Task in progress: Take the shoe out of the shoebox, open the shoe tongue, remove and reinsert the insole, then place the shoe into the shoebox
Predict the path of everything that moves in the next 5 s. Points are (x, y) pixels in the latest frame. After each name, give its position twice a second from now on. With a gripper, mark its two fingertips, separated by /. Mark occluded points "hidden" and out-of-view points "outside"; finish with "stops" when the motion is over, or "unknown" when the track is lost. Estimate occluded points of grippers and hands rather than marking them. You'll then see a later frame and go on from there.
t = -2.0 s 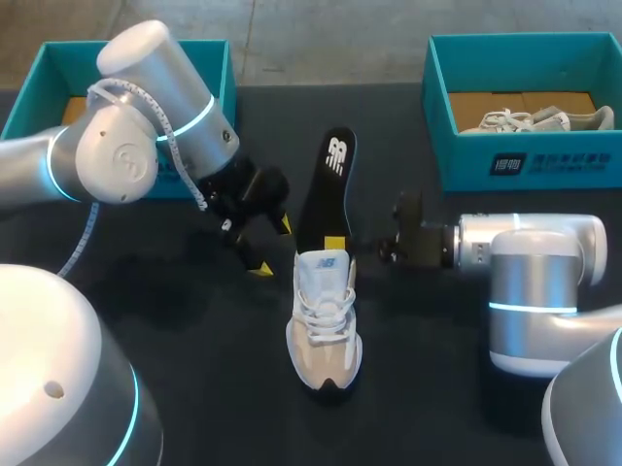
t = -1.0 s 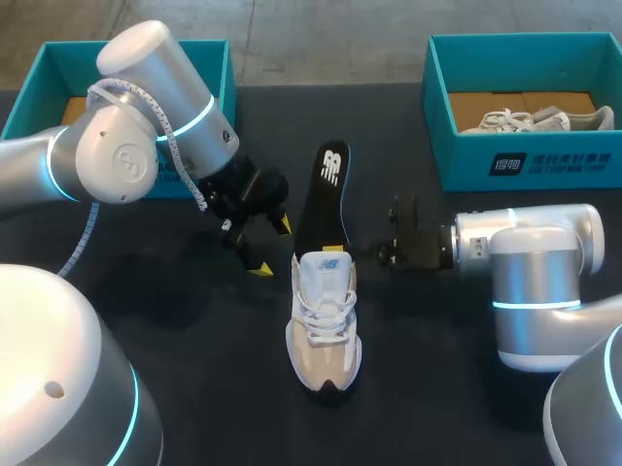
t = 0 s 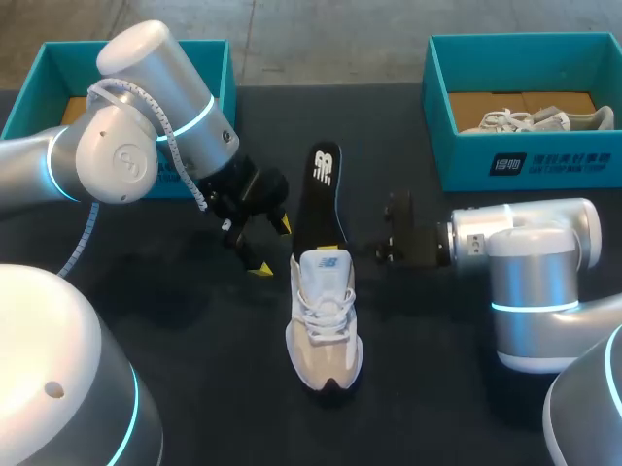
black insole with white logo: (321, 233) (319, 230) (319, 229) (318, 230) (317, 235) (319, 245) (317, 251) (317, 255) (316, 256) (317, 259) (320, 270)
robot's right gripper: (318, 255)/(321, 253) (313, 248)/(317, 245) (310, 235)/(315, 231) (314, 224)/(316, 223) (315, 230)/(316, 229) (317, 243)/(317, 243) (316, 257)/(316, 257) (312, 256)/(317, 255) (310, 243)/(315, 241) (310, 232)/(310, 232) (315, 247)/(315, 247)

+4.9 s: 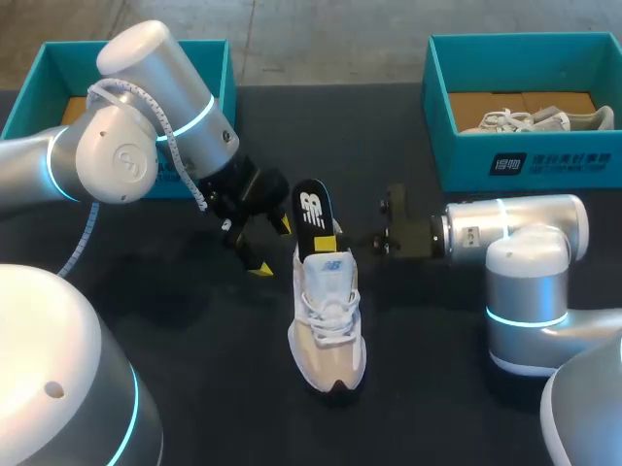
black insole with white logo: (320, 268) (319, 279) (320, 277) (319, 278) (320, 285) (321, 294) (323, 292) (323, 294) (323, 302) stops
robot's right gripper: (315, 244)/(315, 244) (313, 257)/(313, 257) (310, 246)/(315, 244) (310, 232)/(310, 232) (313, 244)/(313, 244) (311, 254)/(312, 254) (307, 243)/(314, 240) (308, 235)/(311, 234) (312, 249)/(312, 249) (310, 253)/(314, 251) (309, 244)/(314, 242)

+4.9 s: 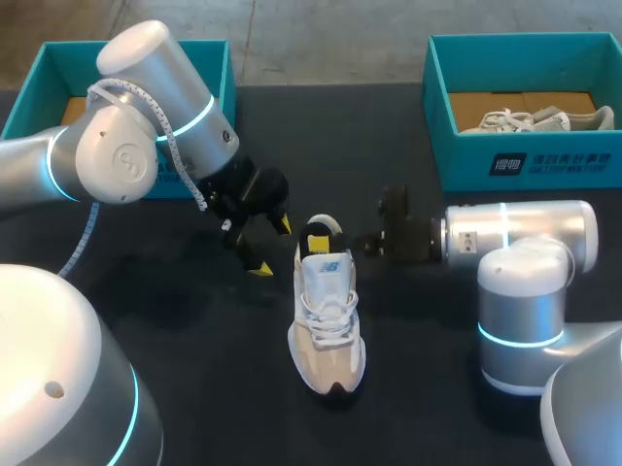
robot's left gripper: (284, 235)/(268, 272) (284, 235)/(268, 272) (284, 235)/(268, 272) (284, 235)/(268, 272) (284, 235)/(268, 272) (283, 234)/(265, 271) (254, 222)/(235, 260) (241, 216)/(220, 255) (232, 208)/(200, 243) (199, 191)/(160, 224) (174, 182)/(137, 216)
robot's right gripper: (309, 246)/(314, 244) (312, 245)/(313, 245) (311, 250)/(314, 250) (306, 237)/(323, 232) (319, 237)/(342, 233) (335, 242)/(349, 240) (335, 236)/(335, 236) (329, 233)/(329, 233) (312, 233)/(312, 233) (295, 239)/(295, 239) (297, 248)/(297, 248)

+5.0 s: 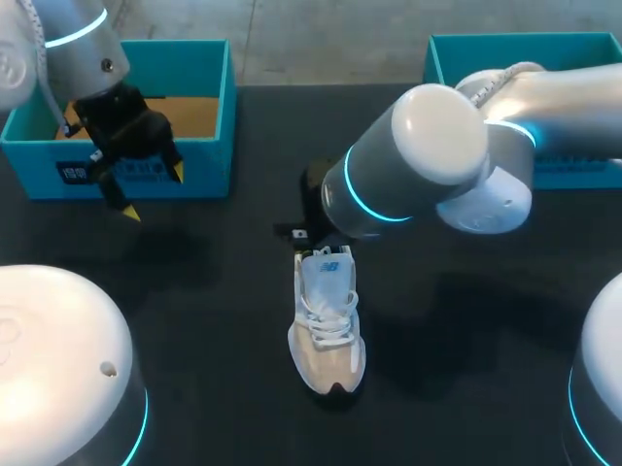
robot's right gripper: (297, 248)/(297, 248) (299, 246)/(299, 246) (313, 242)/(313, 242) (319, 241)/(319, 241) (315, 254)/(315, 254) (313, 244)/(313, 244) (323, 243)/(323, 243) (331, 256)/(331, 256) (337, 250)/(337, 250) (333, 261)/(333, 261) (329, 256)/(329, 256)

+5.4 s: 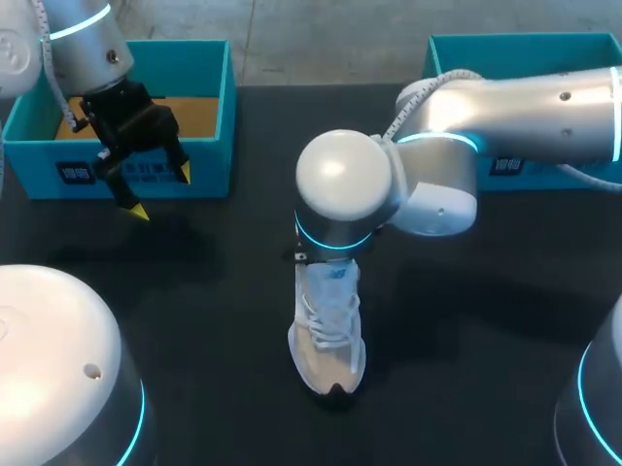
robot's right gripper: (324, 263)/(324, 263) (328, 276)/(328, 276) (326, 272)/(326, 272) (323, 270)/(326, 270) (322, 270)/(329, 270) (318, 266)/(337, 266) (307, 273)/(354, 276) (300, 283)/(351, 287) (297, 278)/(350, 280) (300, 283)/(354, 284) (294, 287)/(349, 285)

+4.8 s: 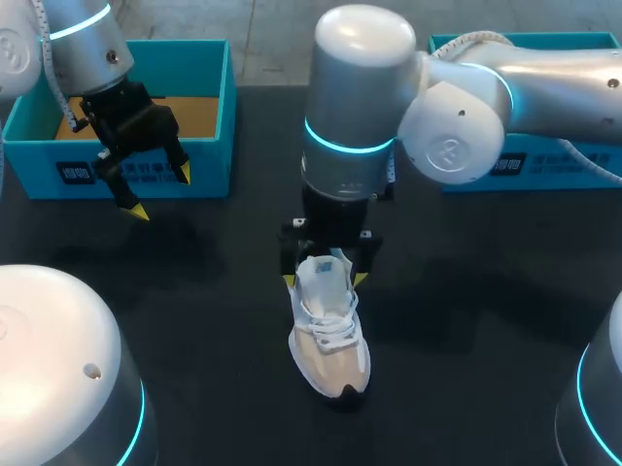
robot's right gripper: (294, 283)/(349, 282) (299, 287)/(349, 281) (313, 293)/(329, 289) (319, 285)/(331, 283) (314, 285)/(328, 282) (319, 286)/(334, 283) (313, 268)/(340, 254) (305, 264)/(335, 227) (323, 263)/(325, 222) (311, 248)/(303, 202) (311, 240)/(303, 197)

